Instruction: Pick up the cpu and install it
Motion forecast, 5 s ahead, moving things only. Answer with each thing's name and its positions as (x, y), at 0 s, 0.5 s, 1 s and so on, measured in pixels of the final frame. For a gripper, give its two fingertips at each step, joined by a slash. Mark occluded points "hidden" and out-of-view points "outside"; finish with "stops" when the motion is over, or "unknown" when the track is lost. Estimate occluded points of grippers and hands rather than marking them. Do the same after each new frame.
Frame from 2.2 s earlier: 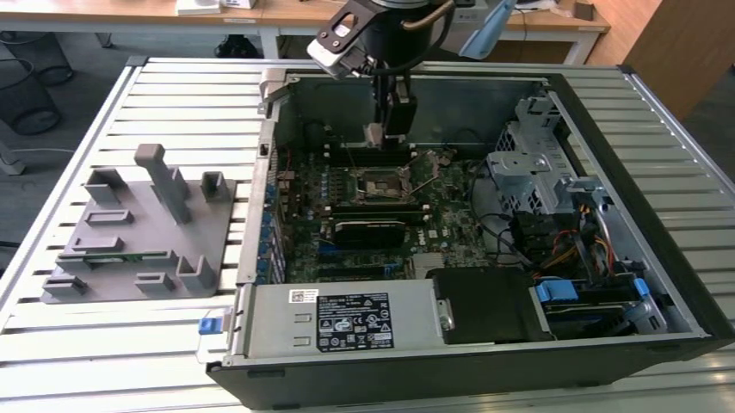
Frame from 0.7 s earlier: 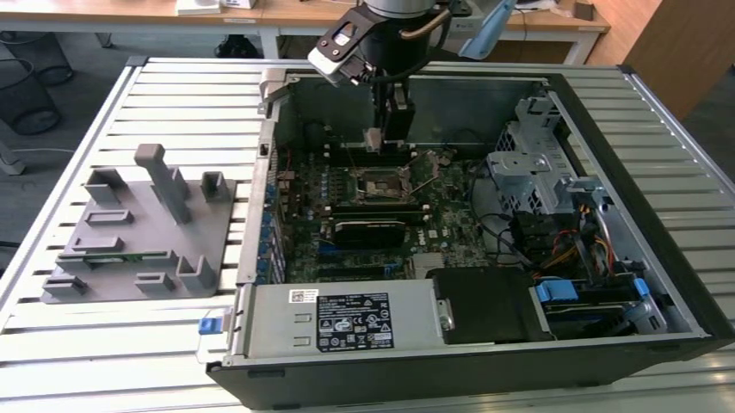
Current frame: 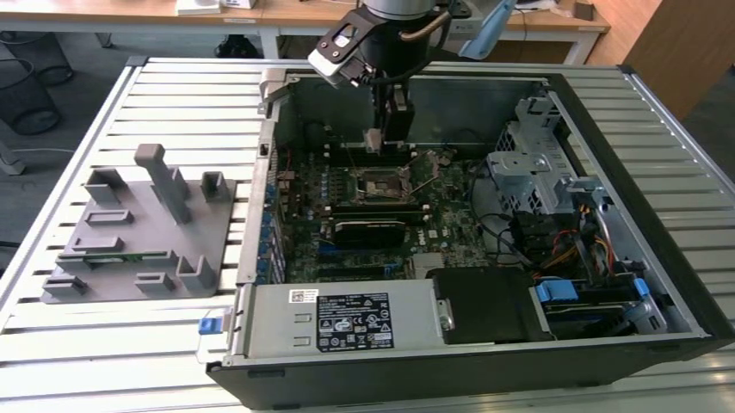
square silver CPU: (382, 140) (382, 138) (383, 140) (385, 143) (385, 147) (385, 150) (385, 154) (384, 156) (384, 158) stops
gripper: (387, 160)/(381, 138) (387, 158)/(381, 137) (387, 160)/(382, 139) (388, 163)/(383, 142) (388, 165)/(382, 144) (387, 169)/(381, 148) (387, 173)/(381, 152) (387, 176)/(381, 156) (386, 178)/(381, 157) (386, 181)/(381, 161) (385, 183)/(381, 163)

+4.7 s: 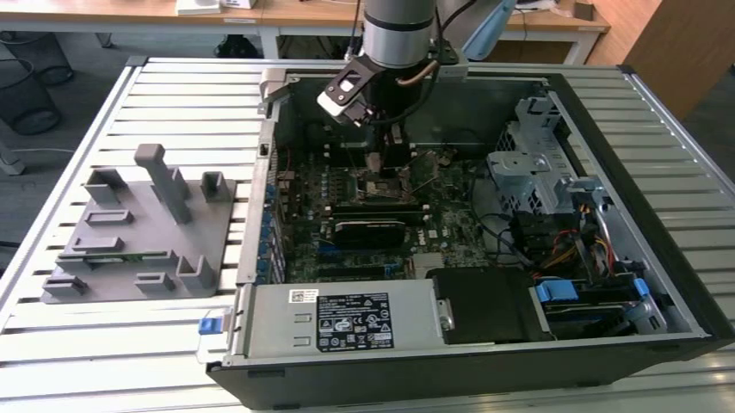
square silver CPU: (384, 162) (384, 164) (382, 167) (382, 168) (382, 170) (381, 173) (381, 175) stops
gripper: (385, 182)/(381, 162) (385, 184)/(380, 164) (385, 186)/(380, 166) (384, 187)/(380, 167) (384, 189)/(380, 169) (384, 192)/(380, 172) (383, 194)/(379, 174) stops

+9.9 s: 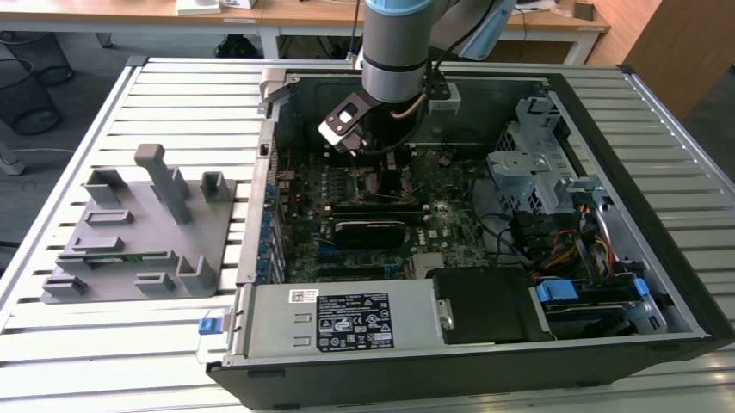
gripper: (383, 202)/(379, 179) (383, 199)/(380, 176) (383, 195)/(380, 177) (382, 188)/(381, 182) (382, 183)/(382, 183) (382, 183)/(382, 182) (382, 182)/(382, 181) stops

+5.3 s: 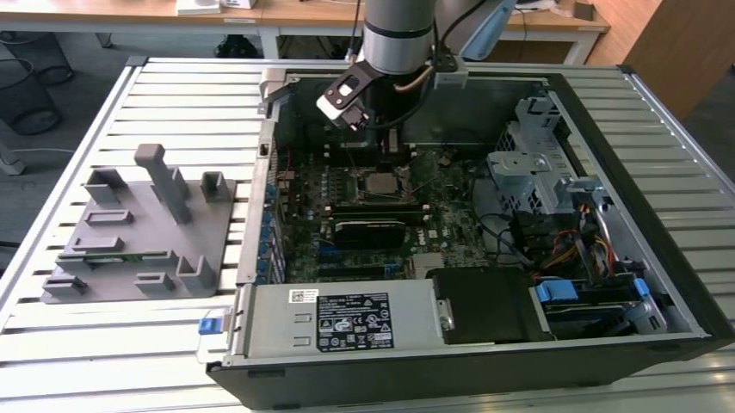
gripper: (383, 175)/(383, 175) (384, 170)/(384, 170) (384, 166)/(384, 165) (385, 168)/(385, 168) (388, 171)/(388, 171) (397, 171)/(397, 171) (398, 168)/(398, 167) (401, 167)/(401, 167) (408, 167)/(408, 166) (412, 167)/(412, 167) (417, 167)/(417, 167)

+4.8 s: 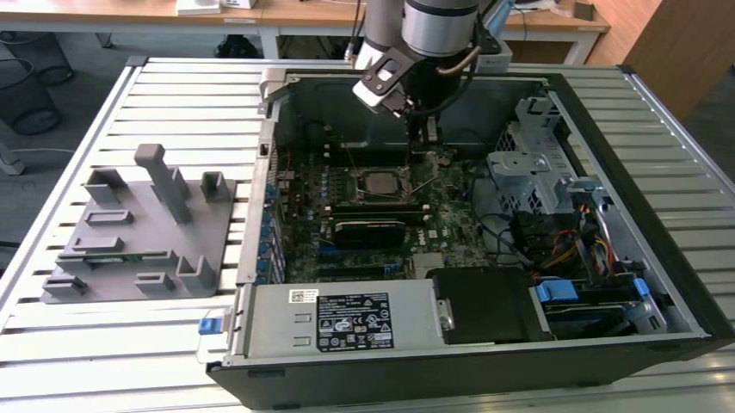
gripper: (414, 167)/(414, 167) (421, 167)/(421, 167) (427, 165)/(427, 165) (433, 164)/(433, 164) (438, 162)/(438, 162) (443, 162)/(443, 161) (446, 163)/(446, 162) (447, 164)/(447, 164) (446, 168)/(446, 167) (441, 169)/(441, 169) (436, 169)/(436, 169)

